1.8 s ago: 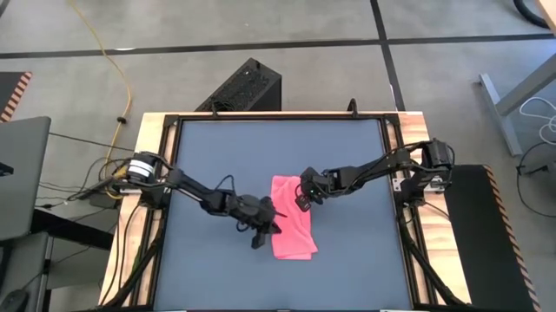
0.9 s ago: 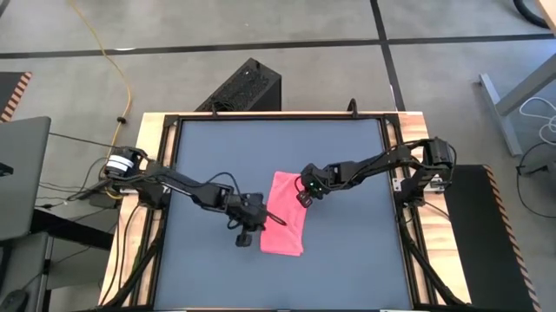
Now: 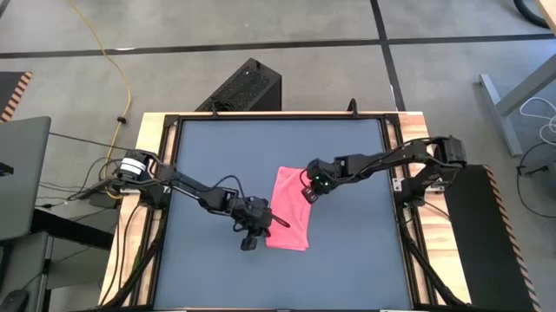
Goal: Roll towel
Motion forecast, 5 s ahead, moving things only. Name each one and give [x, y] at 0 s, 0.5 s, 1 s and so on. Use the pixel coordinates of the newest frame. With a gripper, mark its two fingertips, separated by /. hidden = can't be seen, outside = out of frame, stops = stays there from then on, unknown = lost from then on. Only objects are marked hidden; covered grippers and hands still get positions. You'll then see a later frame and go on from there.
robot's left gripper: [271, 237]/[271, 237] [271, 237]/[271, 237] [271, 237]/[271, 237] [271, 237]/[271, 237] [270, 238]/[270, 238] [269, 238]/[269, 238] [272, 236]/[272, 236] [271, 235]/[271, 235] [274, 237]/[274, 237] [268, 232]/[268, 232] [280, 226]/[280, 226]
robot's right gripper: [310, 189]/[312, 188] [306, 183]/[312, 181] [304, 181]/[310, 181] [305, 181]/[307, 181] [304, 178]/[305, 178] [312, 179]/[314, 179] [315, 184]/[321, 182] [304, 204]/[308, 202] [297, 215]/[299, 215] stops

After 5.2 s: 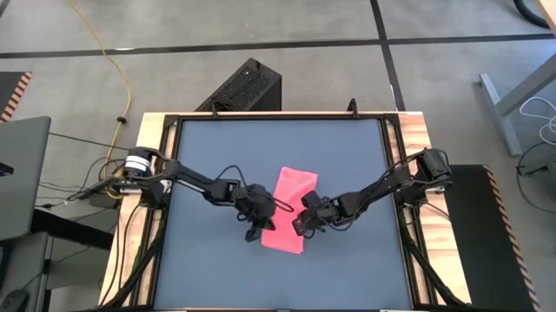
robot's left gripper: [276, 230]/[276, 230] [275, 234]/[275, 234] [285, 214]/[285, 214] [280, 217]/[280, 217] stops
robot's right gripper: [298, 215]/[299, 215] [305, 206]/[305, 206] [306, 210]/[307, 210] [311, 211]/[311, 210] [303, 222]/[303, 221] [302, 223]/[303, 222] [305, 225]/[306, 225] [305, 224]/[305, 224] [307, 214]/[308, 214] [308, 205]/[309, 205] [310, 191]/[310, 191]

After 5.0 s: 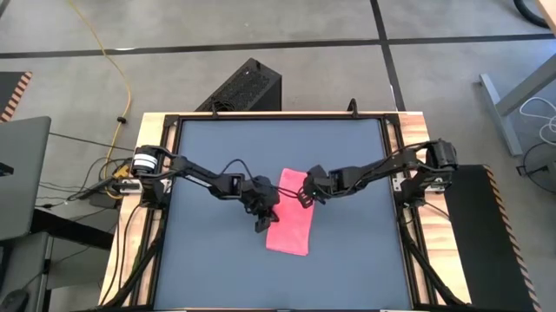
robot's left gripper: [280, 221]/[280, 221] [287, 197]/[287, 197] [293, 185]/[293, 185] [294, 178]/[294, 178] [290, 173]/[290, 173] [290, 176]/[290, 176] [290, 177]/[290, 177] [288, 173]/[288, 173] [286, 194]/[286, 194] [283, 201]/[283, 201] [283, 201]/[283, 201]
robot's right gripper: [310, 191]/[310, 191] [309, 187]/[310, 186] [312, 190]/[312, 189] [311, 190]/[312, 190] [314, 191]/[315, 191] [310, 190]/[311, 190] [306, 198]/[306, 198] [307, 199]/[307, 199] [305, 188]/[306, 187] [307, 175]/[308, 175] [306, 178]/[307, 178]

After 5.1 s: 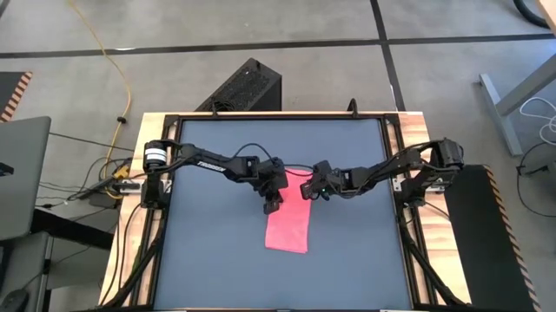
robot's left gripper: [283, 201]/[283, 201] [282, 202]/[282, 202] [281, 204]/[281, 204] [281, 204]/[281, 204] [281, 204]/[281, 204] [277, 208]/[277, 208] [276, 215]/[276, 215] stops
robot's right gripper: [307, 181]/[308, 180] [308, 175]/[311, 175] [306, 182]/[311, 180] [307, 180]/[307, 180] [306, 182]/[309, 181] [304, 183]/[308, 182] [303, 180]/[307, 178] [301, 185]/[304, 184] [300, 182]/[301, 182] [304, 194]/[305, 193] [304, 192]/[306, 191]

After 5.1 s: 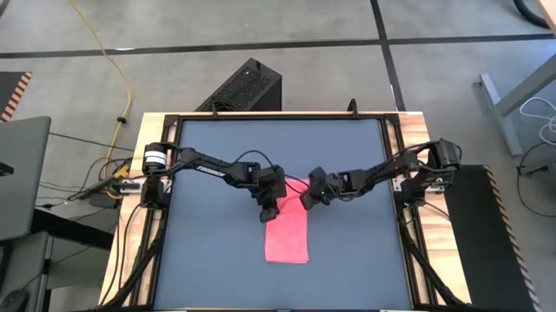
robot's left gripper: [279, 214]/[279, 214] [278, 217]/[278, 217] [286, 202]/[286, 202] [297, 194]/[297, 194] [300, 198]/[300, 198] [298, 186]/[298, 186] [302, 192]/[302, 192] [297, 188]/[297, 188] [294, 202]/[294, 202] [291, 188]/[291, 188] [290, 192]/[290, 192]
robot's right gripper: [303, 192]/[306, 190] [301, 183]/[308, 179] [299, 195]/[302, 192] [304, 235]/[304, 234] [298, 254]/[298, 254] stops

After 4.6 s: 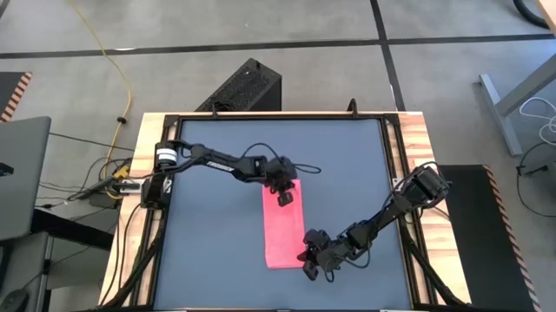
robot's left gripper: [290, 185]/[290, 185] [291, 193]/[291, 193] [288, 190]/[288, 190] [268, 212]/[268, 212] [269, 205]/[269, 205] [259, 206]/[259, 206] [249, 235]/[249, 235] [261, 228]/[261, 228] [262, 202]/[262, 202] [263, 200]/[263, 200] [260, 204]/[260, 204]
robot's right gripper: [298, 259]/[299, 259] [297, 256]/[297, 256] [291, 247]/[291, 246] [291, 249]/[291, 248] [298, 260]/[298, 260] [305, 255]/[305, 255] [325, 205]/[325, 204] [313, 225]/[313, 224] [321, 245]/[321, 245] stops

